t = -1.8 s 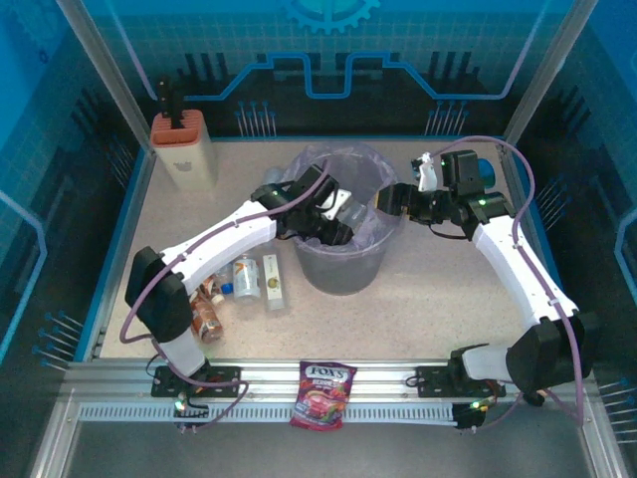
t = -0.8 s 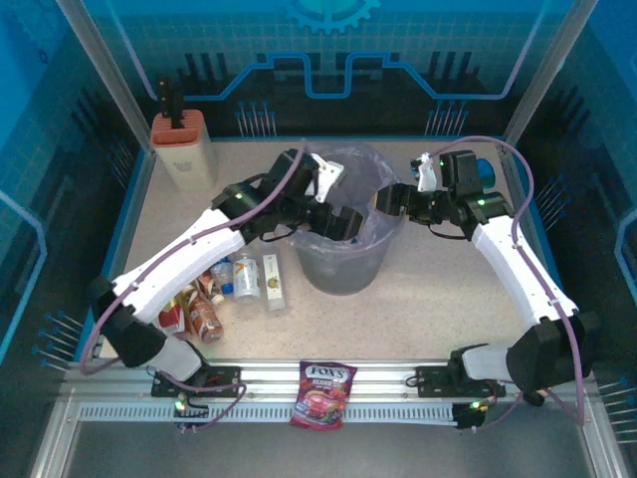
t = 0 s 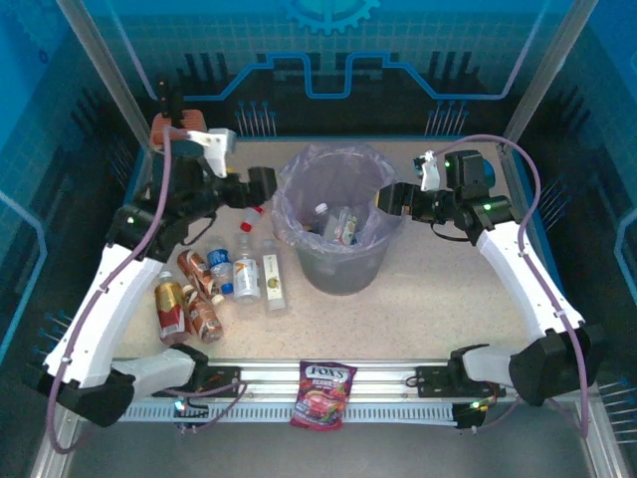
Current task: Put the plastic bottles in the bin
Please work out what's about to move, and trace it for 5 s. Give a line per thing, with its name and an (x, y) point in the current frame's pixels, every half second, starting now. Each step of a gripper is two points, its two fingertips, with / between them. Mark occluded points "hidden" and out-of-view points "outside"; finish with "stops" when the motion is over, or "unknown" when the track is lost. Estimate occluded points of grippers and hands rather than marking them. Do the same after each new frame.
clear bottle with red cap: (260, 198) (260, 198) (260, 198) (261, 199) (253, 185) (241, 167) (230, 149) (289, 159) (334, 174) (324, 205) (324, 206)
robot's left gripper: (234, 173)/(272, 175) (236, 183)/(269, 179) (244, 204)/(274, 201) (251, 201)/(272, 199) (254, 201)/(269, 199) (247, 182)/(263, 180) (219, 155)/(237, 152) (269, 138)/(288, 142) (325, 174)/(342, 180) (314, 177)/(346, 188) (243, 199)/(262, 193)
robot's right gripper: (377, 200)/(397, 205) (377, 200)/(397, 205) (376, 200)/(397, 205) (376, 201)/(397, 206) (376, 200)/(398, 204) (379, 195)/(405, 198) (394, 185)/(420, 186) (401, 188)/(427, 194) (403, 187)/(428, 194) (402, 196)/(424, 202) (414, 211)/(422, 221)

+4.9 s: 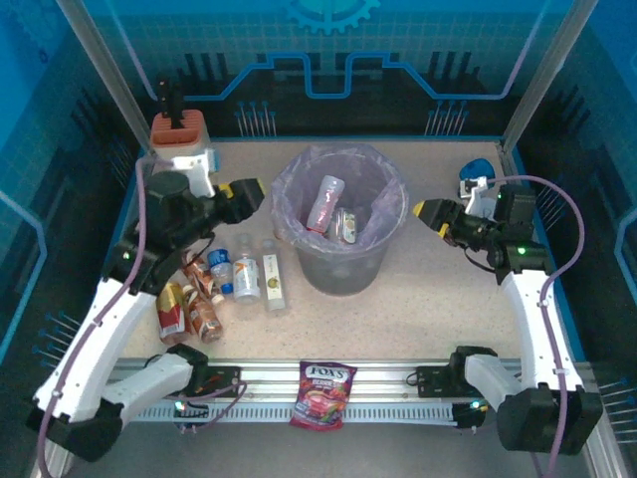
robot's left gripper: (241, 188)/(263, 184) (267, 210)/(275, 203) (272, 206)/(273, 205) (271, 211)/(271, 211) (262, 214)/(270, 204) (276, 210)/(279, 205) (277, 208)/(277, 208) (277, 209)/(277, 209) (275, 220)/(276, 220) (289, 242)/(301, 231) (294, 232)/(295, 232)
robot's right gripper: (415, 209)/(425, 219) (406, 209)/(411, 219) (406, 206)/(407, 210) (407, 212)/(411, 219) (409, 215)/(410, 216) (410, 215)/(412, 219) (408, 224)/(411, 233) (399, 224)/(399, 228) (406, 233)/(406, 238) (404, 236)/(407, 245) (404, 237)/(407, 246)

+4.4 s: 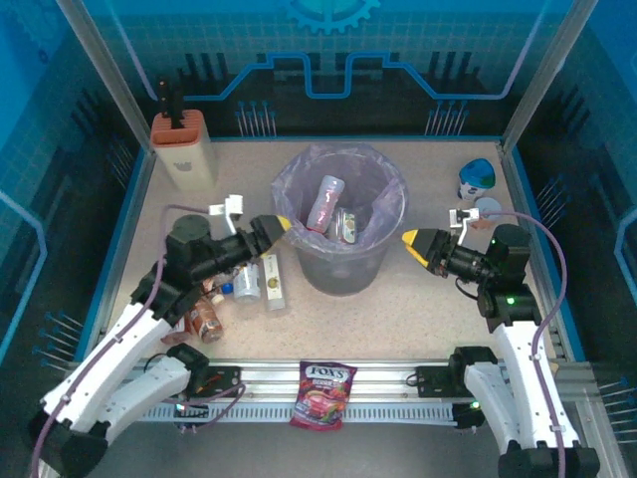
robot's left gripper: (278, 235)/(289, 224) (293, 235)/(297, 231) (296, 236)/(296, 236) (297, 237)/(297, 236) (297, 237)/(297, 236) (297, 237)/(297, 236) (298, 241)/(298, 241) (297, 243)/(298, 243) (299, 242)/(299, 242) (247, 247)/(269, 234) (257, 295)/(284, 285)
robot's right gripper: (404, 236)/(407, 244) (404, 237)/(407, 246) (405, 230)/(407, 239) (401, 219)/(401, 225) (401, 224)/(402, 228) (402, 230)/(402, 232) (403, 234)/(403, 235) (401, 239)/(402, 241) (401, 243)/(401, 244) (429, 212)/(444, 227) (434, 223)/(455, 239)

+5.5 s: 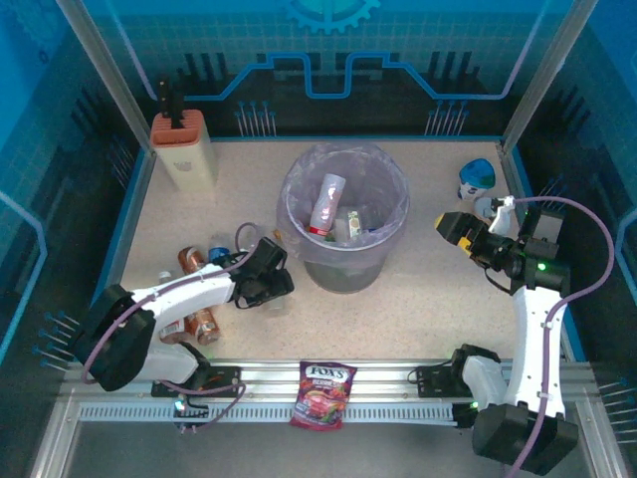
square clear bottle with cream label: (272, 278) (265, 257) (244, 159) (294, 173) (343, 187) (355, 200) (358, 214) (360, 228) stops
robot's left gripper: (263, 295)/(285, 287) (258, 277)/(275, 270) (241, 188)/(261, 184) (327, 182)/(344, 188) (331, 204)/(346, 212) (330, 222)/(344, 232) (329, 218)/(354, 237) (259, 170)/(293, 182) (250, 209)/(276, 204) (281, 218)/(307, 215) (284, 222)/(300, 220)
robot's right gripper: (438, 222)/(457, 239) (438, 220)/(455, 236) (438, 218)/(454, 234) (411, 205)/(422, 216) (402, 199)/(411, 209) stops

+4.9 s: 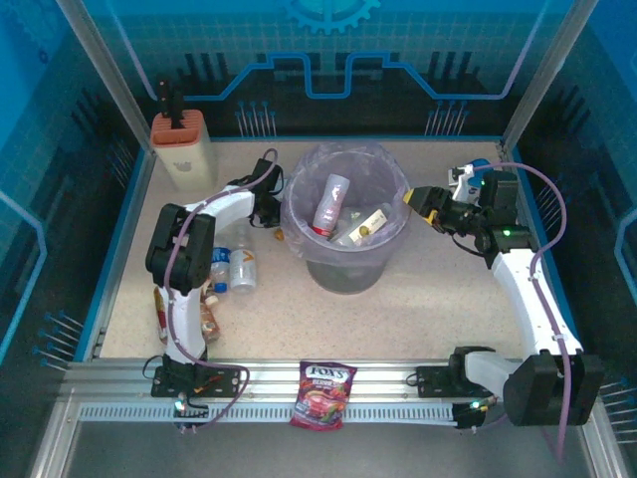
square clear bottle with cream label: (363, 228) (363, 228) (363, 228) (363, 228) (363, 229) (363, 229) (357, 232) (349, 237) stops
clear bottle with orange cap and red label: (286, 207) (270, 189) (261, 168) (297, 150) (344, 181) (360, 204) (343, 203) (318, 208) (309, 223) (306, 228) (306, 228)
gray bin with translucent purple liner: (346, 216) (346, 216) (346, 216) (346, 216) (346, 216) (346, 216) (342, 218) (336, 222) stops
robot's left gripper: (284, 223)/(301, 220) (274, 220)/(290, 217) (240, 178)/(257, 174) (281, 154)/(301, 155) (346, 207)/(365, 212) (350, 209)/(369, 212) (324, 210)/(345, 214) (305, 207)/(339, 211) (281, 180)/(320, 187) (190, 233)/(229, 222) (206, 274)/(237, 259)

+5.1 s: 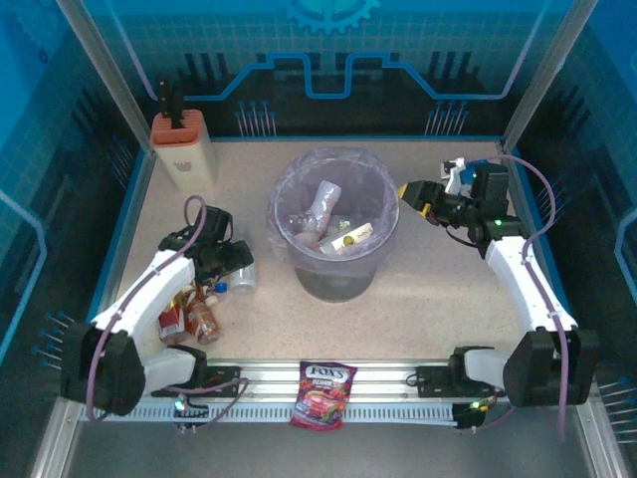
wide clear bottle with white and orange label: (243, 261) (244, 259) (245, 258) (228, 181) (309, 176) (342, 199) (353, 211) (357, 211) stops
small bottle with blue cap and label: (219, 263) (218, 257) (218, 252) (218, 251) (218, 251) (218, 251) (218, 251) (218, 251) (218, 251) (219, 250) (226, 248)
robot's left gripper: (215, 273)/(243, 260) (234, 270)/(258, 259) (238, 267)/(256, 259) (209, 186)/(231, 182) (296, 176)/(313, 190) (317, 191)/(335, 217) (321, 179)/(339, 202) (246, 180)/(276, 185) (202, 236)/(232, 223) (206, 244)/(231, 231) (216, 244)/(231, 236)

